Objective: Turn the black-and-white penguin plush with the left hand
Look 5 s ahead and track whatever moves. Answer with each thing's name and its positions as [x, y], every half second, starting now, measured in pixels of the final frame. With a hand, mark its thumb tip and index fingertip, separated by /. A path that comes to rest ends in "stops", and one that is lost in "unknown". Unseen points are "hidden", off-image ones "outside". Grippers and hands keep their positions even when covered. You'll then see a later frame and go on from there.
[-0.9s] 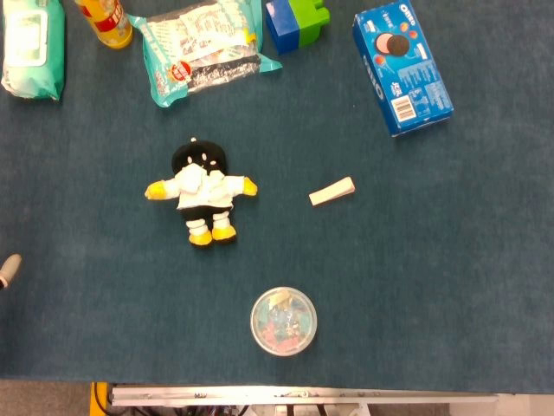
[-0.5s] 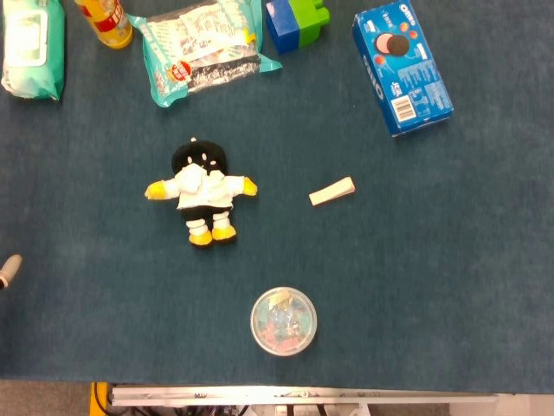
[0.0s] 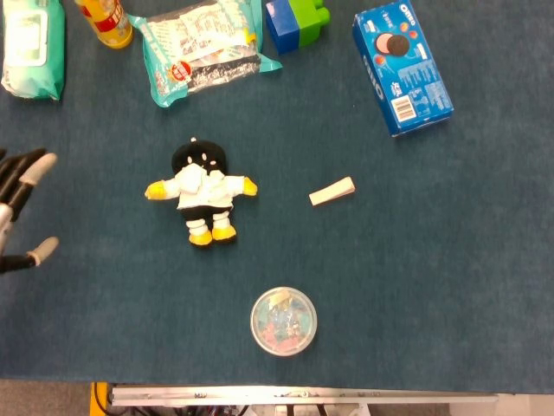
five-fingered robot hand: [55, 240]/[55, 156] [116, 233]/[128, 154] [164, 236]/[187, 160] [194, 230]/[220, 160] [204, 187]/[219, 132] [208, 162]/[221, 121] [202, 169]/[218, 135] [206, 166]/[223, 134] [200, 173]/[218, 140] [192, 174]/[210, 141] [191, 179]/[209, 146]

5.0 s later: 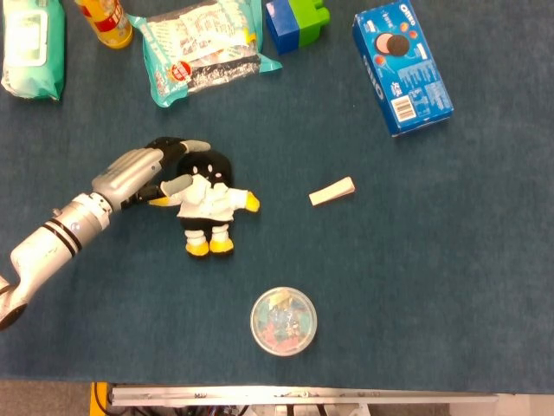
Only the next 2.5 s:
five-fingered robot hand: [191, 179]/[209, 146] [200, 184]/[219, 152] [195, 179]/[215, 147] [161, 186]/[173, 118] [84, 189]/[80, 107] [22, 190]/[4, 108]

